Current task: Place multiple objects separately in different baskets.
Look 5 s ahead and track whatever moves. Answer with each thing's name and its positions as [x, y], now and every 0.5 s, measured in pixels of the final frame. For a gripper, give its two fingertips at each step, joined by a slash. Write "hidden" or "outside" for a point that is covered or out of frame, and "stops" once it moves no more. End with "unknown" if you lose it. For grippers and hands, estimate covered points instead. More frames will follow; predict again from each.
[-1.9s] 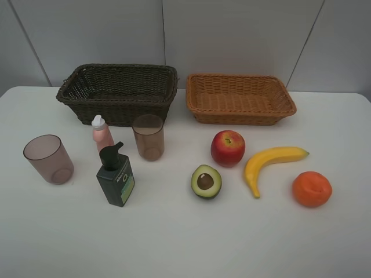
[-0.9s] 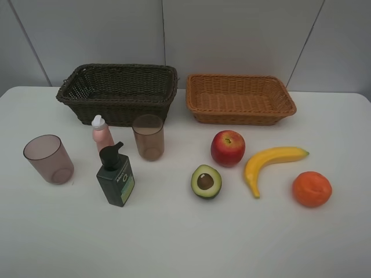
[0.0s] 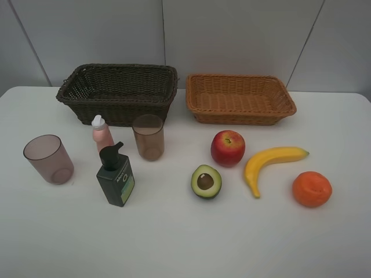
black robot gripper: outside outside outside [340, 166]/[343, 154] [321, 173]/[332, 162] [311, 181]/[326, 168] [302, 188]/[320, 173] [298, 191]/[318, 175] [298, 192]/[318, 176] stops

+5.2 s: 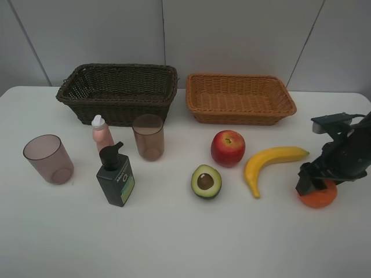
orange: [317, 191] [316, 181] [314, 162] [311, 101] [310, 50] [289, 69] [280, 77] [271, 86] [267, 92] [265, 96] [265, 96]
black robot gripper: [301, 193]/[317, 178] [300, 182]/[316, 168] [297, 162]/[314, 149] [295, 100]/[312, 89] [294, 49]/[310, 42] [277, 69]/[288, 60] [270, 79]/[278, 69] [262, 87]/[270, 78] [262, 87]/[265, 76] [262, 86]/[261, 73] [271, 84]/[273, 71]

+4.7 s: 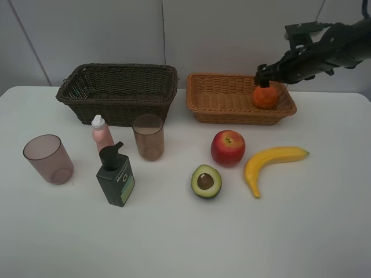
yellow banana: [270, 162] [270, 162] [270, 162] [270, 162] [270, 162] [270, 162] [268, 160] [268, 160] [271, 164] [280, 163] [290, 163]
black robot gripper: [263, 86]/[261, 72] [276, 83]/[279, 71] [290, 105]/[293, 91] [282, 130]/[293, 114] [274, 152]/[288, 134] [269, 167]/[282, 147] [263, 170]/[277, 149] [262, 174]/[275, 151] [270, 170]/[273, 154] [278, 170]/[282, 153] [285, 169]/[291, 153]

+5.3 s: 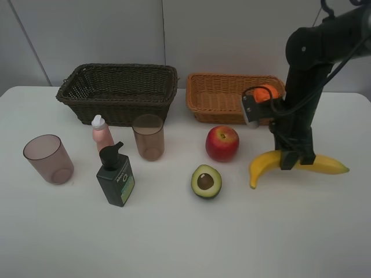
yellow banana: [296, 163] [295, 123] [266, 72] [248, 72] [236, 74] [235, 78] [233, 95] [232, 98] stops
black robot gripper: [289, 169]/[296, 152] [287, 128]/[295, 113] [278, 81]/[264, 69] [258, 86]/[246, 71] [246, 91]/[234, 74] [245, 95]/[233, 78] [241, 90]/[230, 82] [241, 89]/[229, 83] [242, 92]/[228, 86] [246, 82]/[230, 80] [233, 74]/[253, 66]

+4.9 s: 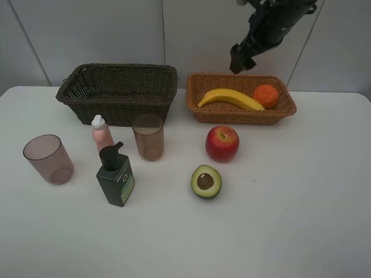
red apple: [222, 144] [222, 144] [222, 144] [222, 144] [222, 144] [223, 144] [220, 145] [221, 145] [224, 134] [227, 103] [234, 70]
black robot gripper: [235, 72]/[249, 66] [224, 78]/[264, 67] [209, 115]/[249, 106] [201, 130]/[242, 122] [200, 138]/[240, 131] [202, 150]/[241, 141] [205, 151]/[238, 142] [206, 151]/[238, 143] [207, 139]/[241, 131] [210, 108]/[246, 99] [219, 73]/[253, 66]

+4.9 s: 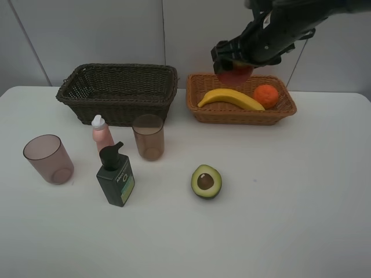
red apple: [234, 69] [235, 73] [236, 76] [236, 77] [233, 92] [228, 96] stops
black robot gripper: [218, 72]/[253, 65] [221, 75]/[252, 69] [223, 78]/[250, 72] [224, 79]/[250, 74] [222, 79]/[253, 75] [221, 79]/[253, 75] [226, 76]/[258, 72] [231, 76]/[263, 68] [225, 118]/[248, 107] [211, 154]/[232, 140] [202, 175]/[224, 159]

